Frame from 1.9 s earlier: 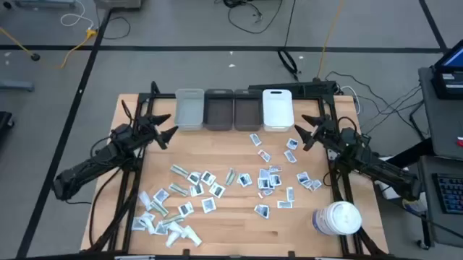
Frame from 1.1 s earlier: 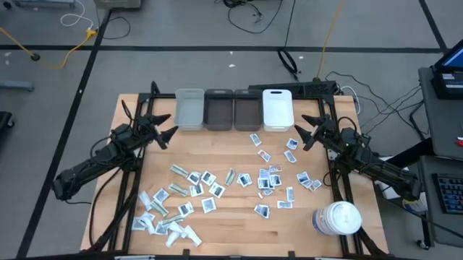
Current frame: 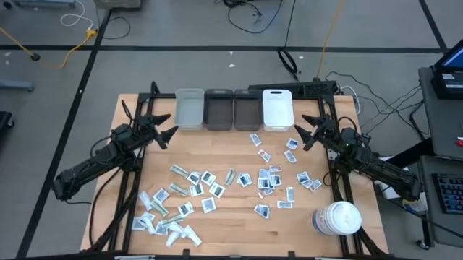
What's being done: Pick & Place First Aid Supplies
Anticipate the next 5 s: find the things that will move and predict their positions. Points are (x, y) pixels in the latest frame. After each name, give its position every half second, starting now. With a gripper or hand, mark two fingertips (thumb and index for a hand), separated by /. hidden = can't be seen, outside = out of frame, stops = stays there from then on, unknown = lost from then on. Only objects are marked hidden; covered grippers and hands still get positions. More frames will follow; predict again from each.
robot's left gripper: (171, 115)/(179, 126) (172, 115)/(179, 126) (171, 115)/(179, 126) (162, 107)/(171, 119) (166, 109)/(174, 122) (168, 118)/(174, 134) (171, 131)/(172, 149) (173, 139)/(171, 158) (172, 143)/(171, 162) (178, 157)/(172, 175) (183, 162)/(178, 179)

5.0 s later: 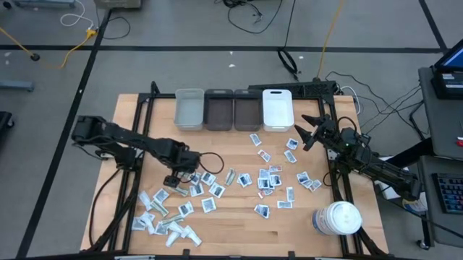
green-striped bandage packet: (179, 171) hidden hidden hidden hidden hidden (183, 114) (187, 114) (189, 116) (190, 118) hidden
robot's left gripper: (183, 162)/(178, 179) (187, 164)/(182, 178) (186, 169)/(185, 173) (182, 169)/(182, 169) (179, 158)/(179, 158) (185, 128)/(185, 128) (188, 107)/(188, 107) (191, 113)/(192, 113) (187, 109)/(196, 115) (183, 104)/(194, 109) (183, 118)/(194, 124)

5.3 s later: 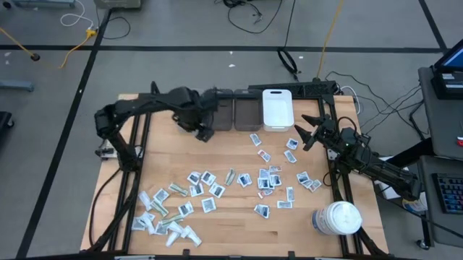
human hand: outside outside outside outside outside outside outside outside (171, 259)/(166, 248) (139, 259)/(132, 251) (146, 259)/(139, 255)
robot's left gripper: (193, 132)/(203, 139) (216, 145)/(224, 153) (221, 157)/(230, 165) (223, 171)/(231, 179) (227, 179)/(233, 185) (228, 179)/(228, 179) (224, 169)/(225, 169) (220, 152)/(220, 152) (210, 118)/(210, 118) (187, 98)/(187, 98) (191, 110)/(191, 110)

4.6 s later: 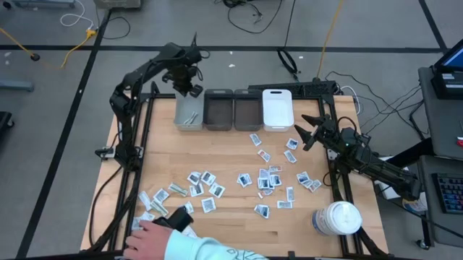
human hand: (131, 259)/(124, 252) (150, 259)/(143, 256) (144, 259)/(137, 255) (138, 259)/(131, 254) outside outside outside outside outside outside outside
robot's left gripper: (186, 98)/(186, 98) (192, 112)/(192, 112) (191, 113)/(195, 115) (186, 109)/(197, 114) (180, 105)/(190, 108) (177, 117)/(188, 121) (170, 146)/(182, 151) (168, 166)/(180, 171) (171, 173)/(169, 187) (177, 180)/(172, 193) (184, 187)/(178, 199)

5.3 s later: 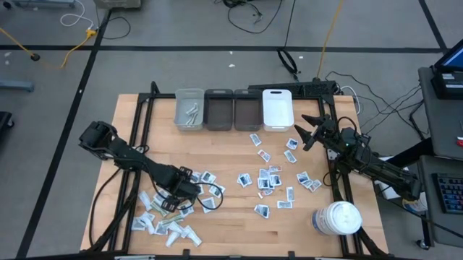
green-striped bandage packet: hidden hidden hidden (169, 184) (173, 173) (178, 148) (182, 125) (182, 113) (191, 113) stops
human hand: outside outside outside outside outside outside outside (131, 259)/(125, 256) (143, 259)/(136, 255) (141, 259)/(135, 255) (132, 259)/(125, 254)
robot's left gripper: (185, 188)/(179, 199) (181, 195)/(181, 196) (178, 196)/(178, 196) (178, 186)/(178, 186) (181, 170)/(181, 170) (184, 141)/(184, 141) (187, 112)/(187, 112) (186, 109)/(186, 109) (193, 108)/(195, 108) (192, 108)/(201, 109) (187, 103)/(196, 108)

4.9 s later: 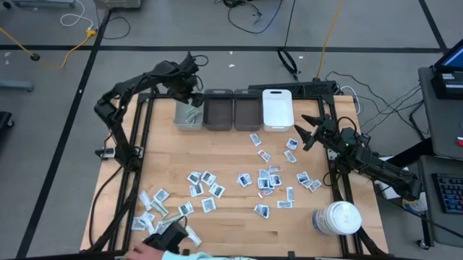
robot's left gripper: (188, 103)/(198, 107) (183, 115)/(188, 124) (198, 137)/(197, 150) (195, 181)/(188, 195) (173, 209)/(165, 225) (176, 223)/(166, 237) (182, 225)/(173, 237) (183, 228)/(178, 235) (180, 225)/(179, 226) (182, 224)/(180, 227) (183, 221)/(177, 230)

